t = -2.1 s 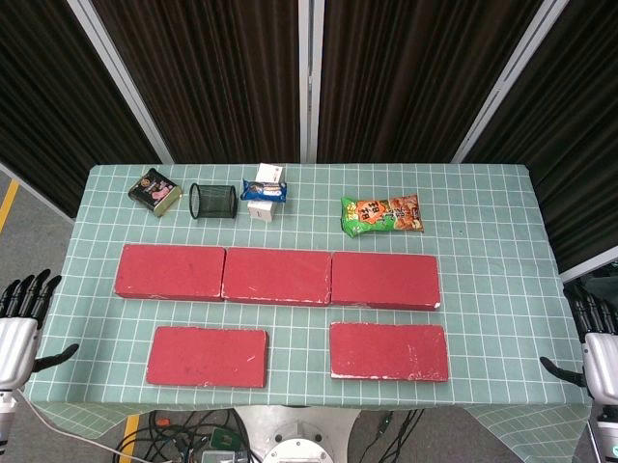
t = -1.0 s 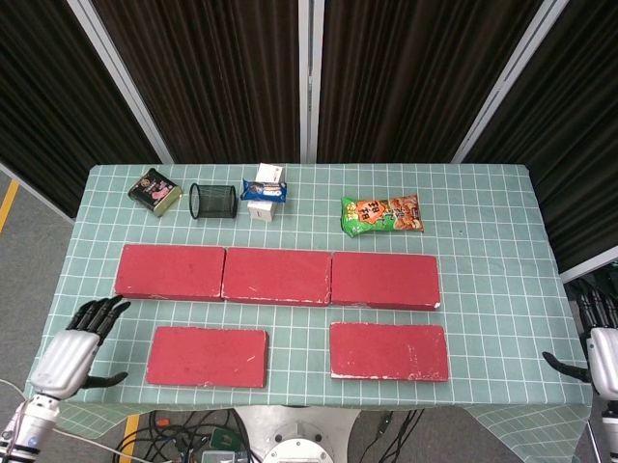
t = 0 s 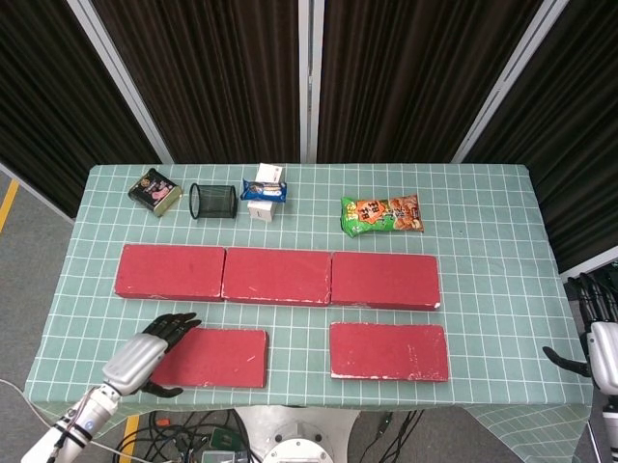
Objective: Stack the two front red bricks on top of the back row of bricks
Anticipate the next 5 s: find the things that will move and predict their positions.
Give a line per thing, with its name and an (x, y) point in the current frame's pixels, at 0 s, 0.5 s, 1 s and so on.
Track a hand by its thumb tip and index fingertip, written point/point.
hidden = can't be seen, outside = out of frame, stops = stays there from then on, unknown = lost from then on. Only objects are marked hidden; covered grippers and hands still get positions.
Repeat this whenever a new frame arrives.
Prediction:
red brick: (207, 357) (207, 357) (207, 357) (207, 355) (208, 353) (204, 346) (205, 311) (210, 274) (216, 267) (219, 269) (221, 270)
left robot hand: (182, 390)/(201, 321) (200, 389)/(224, 323) (215, 391)/(240, 326) (219, 387)/(242, 323) (218, 385)/(242, 321) (215, 378)/(240, 313) (215, 343)/(238, 278) (219, 303)/(241, 241) (225, 293)/(248, 233) (226, 296)/(250, 237) (229, 296)/(252, 238)
right robot hand: (544, 348)/(569, 279) (546, 348)/(573, 280) (546, 348)/(573, 280) (549, 349)/(577, 281) (551, 349)/(578, 281) (553, 348)/(579, 280) (554, 347)/(580, 279) (555, 346)/(582, 278) stops

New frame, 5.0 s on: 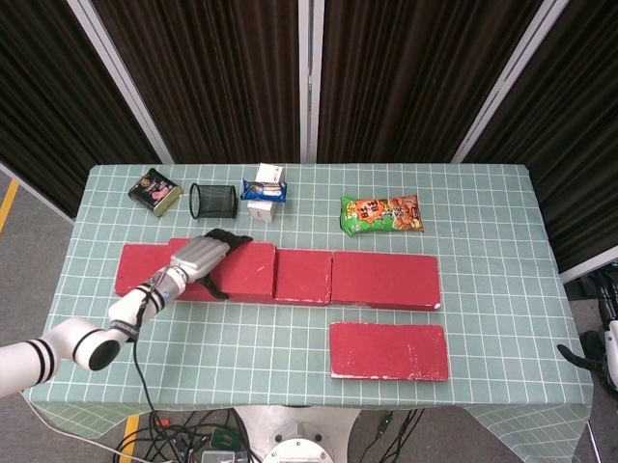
left robot hand: (229, 296)/(252, 238) (230, 295)/(254, 237) (229, 296)/(252, 237) (227, 296)/(251, 237) (228, 295)/(252, 236) (206, 302)/(227, 239) (134, 321)/(139, 251) (96, 354)/(89, 283) (96, 356)/(87, 287) (91, 358)/(80, 287) (89, 359)/(78, 289)
right robot hand: (558, 346)/(585, 276) (556, 346)/(584, 276) (556, 346)/(583, 277) (555, 346)/(582, 278) (555, 346)/(582, 278) (545, 351)/(565, 282) (494, 371)/(493, 298) (442, 388)/(421, 319) (416, 385)/(391, 320) (403, 384)/(378, 322) (398, 384)/(374, 321)

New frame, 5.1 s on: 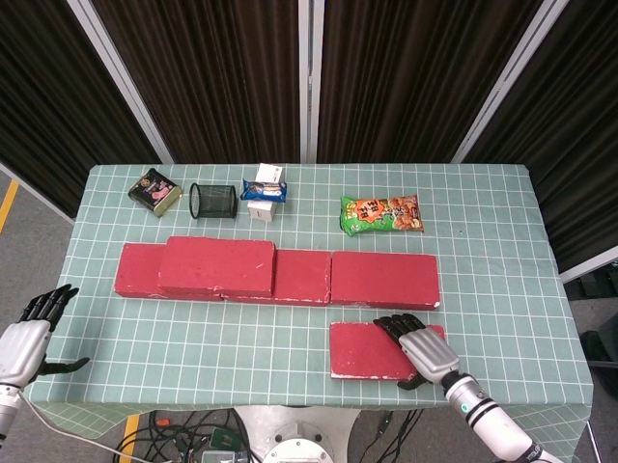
red brick: (388, 351) (387, 351) (384, 319) (373, 283) (353, 271) (337, 269) (333, 270) stops
right robot hand: (398, 384)/(374, 321) (396, 382)/(373, 317) (393, 350)/(369, 284) (382, 312)/(357, 249) (362, 299)/(337, 237) (346, 297)/(324, 236) (342, 298)/(321, 238) stops

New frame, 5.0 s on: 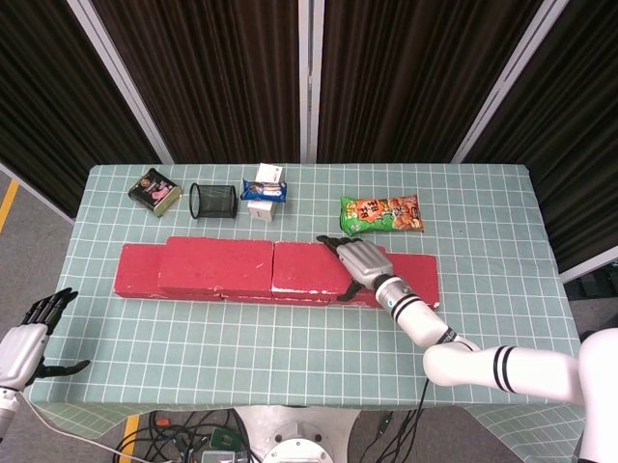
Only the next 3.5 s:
right robot hand: (338, 298)/(317, 237) (337, 298)/(316, 238) (336, 299)/(315, 239) (338, 303)/(315, 241) (357, 300)/(335, 233) (426, 306)/(418, 234) (499, 346)/(507, 277) (525, 372)/(540, 306)

